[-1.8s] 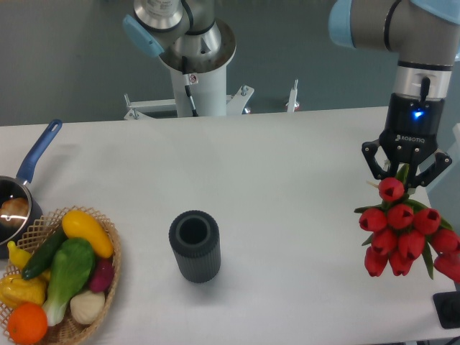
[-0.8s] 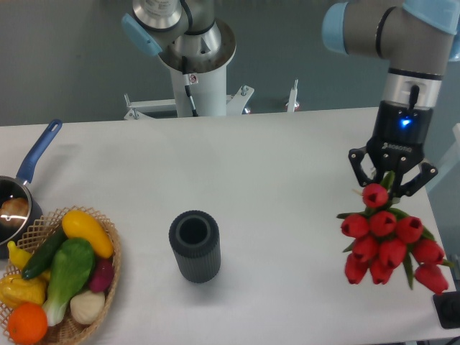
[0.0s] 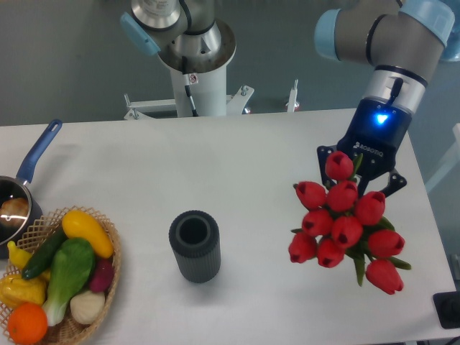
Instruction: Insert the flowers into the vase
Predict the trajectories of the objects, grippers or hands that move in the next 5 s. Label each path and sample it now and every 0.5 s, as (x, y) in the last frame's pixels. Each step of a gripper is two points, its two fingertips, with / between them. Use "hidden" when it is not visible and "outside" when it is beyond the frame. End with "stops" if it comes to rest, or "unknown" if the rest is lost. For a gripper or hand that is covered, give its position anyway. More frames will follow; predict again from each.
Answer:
red tulip bouquet: (346, 220) (306, 213) (262, 206) (218, 199) (194, 193) (194, 192) (191, 194) (189, 196) (187, 198) (188, 206) (188, 208)
gripper: (344, 224)/(329, 218) (311, 226)/(296, 217) (246, 226)/(233, 215) (206, 224)/(195, 212) (193, 218)/(183, 205) (195, 219)/(185, 207) (194, 221)/(185, 209) (190, 223)/(182, 212) (188, 223)/(179, 212) (189, 230)/(180, 219) (191, 234)/(183, 223)

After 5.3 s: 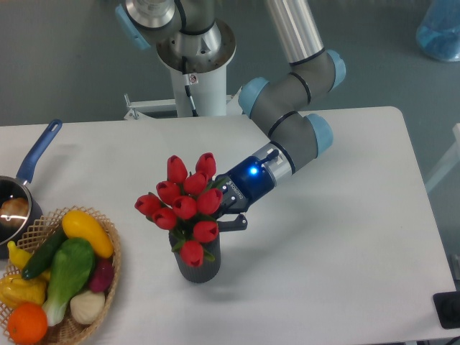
red tulip bouquet: (188, 210) (190, 214) (193, 216) (194, 217) (193, 220) (190, 223) (188, 224) stops
gripper: (190, 233)/(182, 222) (192, 235)/(184, 224) (197, 238)/(189, 228) (199, 240)/(188, 226) (204, 242)/(188, 222) (210, 244)/(187, 215) (219, 239)/(189, 204) (232, 234)/(201, 201) (257, 226)/(223, 197) (356, 184)/(309, 167) (415, 117)/(365, 115)

